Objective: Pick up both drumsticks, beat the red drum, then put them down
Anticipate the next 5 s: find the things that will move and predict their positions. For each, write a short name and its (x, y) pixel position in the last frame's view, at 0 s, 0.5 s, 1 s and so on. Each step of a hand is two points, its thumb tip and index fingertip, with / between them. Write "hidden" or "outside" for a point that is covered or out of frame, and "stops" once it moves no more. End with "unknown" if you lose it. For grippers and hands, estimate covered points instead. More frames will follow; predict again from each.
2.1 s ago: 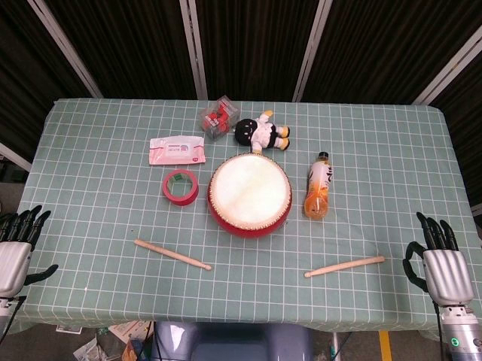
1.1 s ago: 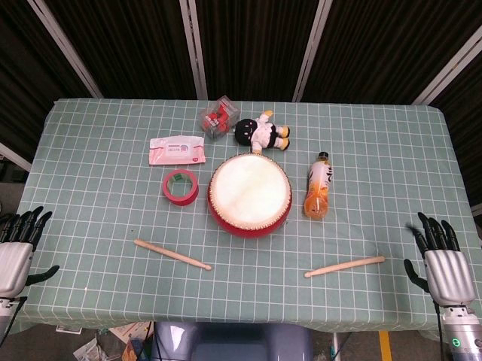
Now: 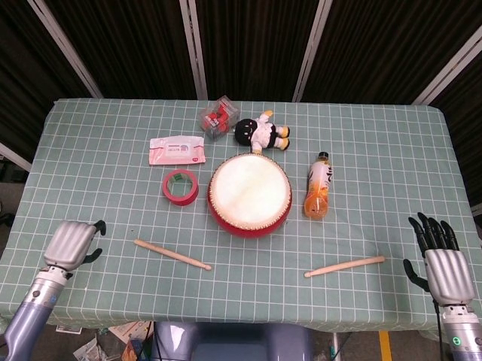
wooden drumstick: (172, 254) (172, 254) (172, 254) (172, 254) (171, 243) (152, 231) (142, 229) stops
wooden drumstick: (344, 266) (344, 266) (344, 266) (344, 266) (344, 266) (344, 266) (344, 266) (344, 266) (344, 266) (344, 267) (346, 256)
left robot hand: (101, 250)/(103, 234) (136, 252)/(139, 239) (145, 252)/(149, 241) (150, 251)/(153, 244) (146, 241)/(148, 234) (124, 231)/(124, 224) (114, 231)/(115, 224) stops
right robot hand: (406, 259)/(410, 218) (405, 259)/(410, 217) (405, 259)/(410, 217) (405, 259)/(410, 217) (404, 260)/(409, 218) (389, 266)/(385, 240) (364, 266)/(360, 253) (362, 265)/(357, 254) (364, 265)/(361, 255) (367, 267)/(364, 258) (370, 259)/(369, 251)

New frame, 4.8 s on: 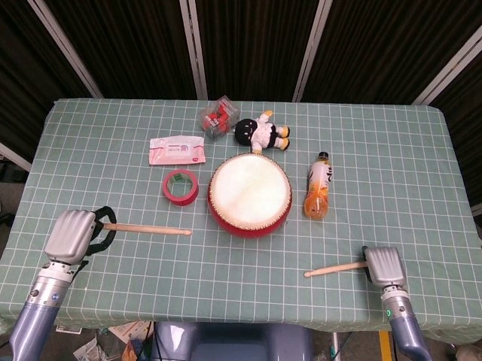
wooden drumstick: (141, 229) (143, 223) (153, 208) (169, 172) (179, 153) (177, 154) (161, 156) (191, 160) (196, 179) (208, 173) (210, 142)
wooden drumstick: (344, 268) (348, 239) (361, 209) (345, 196) (323, 187) (295, 189) (307, 196) (336, 159) (356, 162) (358, 166) (331, 175)
left robot hand: (114, 230)/(114, 223) (115, 225)/(116, 217) (123, 208)/(124, 201) (139, 172)/(140, 165) (151, 153)/(151, 146) (148, 154)/(148, 147) (135, 156)/(136, 149) (162, 159)/(163, 152) (171, 180)/(173, 173) (183, 174)/(185, 167) (179, 142)/(181, 135)
right robot hand: (368, 269)/(365, 260) (373, 246)/(374, 238) (386, 223)/(388, 216) (370, 210)/(371, 202) (346, 200)/(348, 192) (322, 199)/(322, 191) (334, 196)/(333, 187) (364, 171)/(366, 162) (382, 174)/(384, 165) (384, 177)/(386, 168) (359, 184)/(360, 175)

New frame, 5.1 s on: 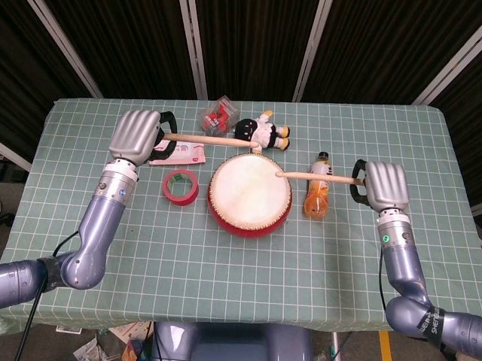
wooden drumstick: (204, 140) (182, 139) (190, 146) (216, 163) (213, 187) (209, 196) (193, 236) (188, 251) (192, 245) (196, 233) (195, 232)
wooden drumstick: (325, 178) (316, 197) (322, 181) (350, 177) (372, 180) (375, 193) (368, 241) (360, 262) (353, 257) (343, 246) (341, 241)
left robot hand: (173, 141)/(175, 133) (154, 141)/(155, 134) (160, 147)/(161, 140) (187, 162)/(189, 155) (185, 186)/(188, 179) (182, 194)/(184, 187) (163, 231)/(166, 224) (161, 248)/(163, 241) (161, 251)/(165, 235) (150, 259)/(159, 220) (140, 255)/(148, 205)
right robot hand: (353, 186)/(354, 178) (346, 201)/(345, 193) (352, 184)/(352, 175) (377, 187)/(379, 178) (397, 191)/(399, 183) (400, 204)/(402, 195) (397, 247)/(397, 238) (388, 268)/(388, 259) (386, 269)/(384, 253) (386, 272)/(380, 240) (396, 261)/(390, 223)

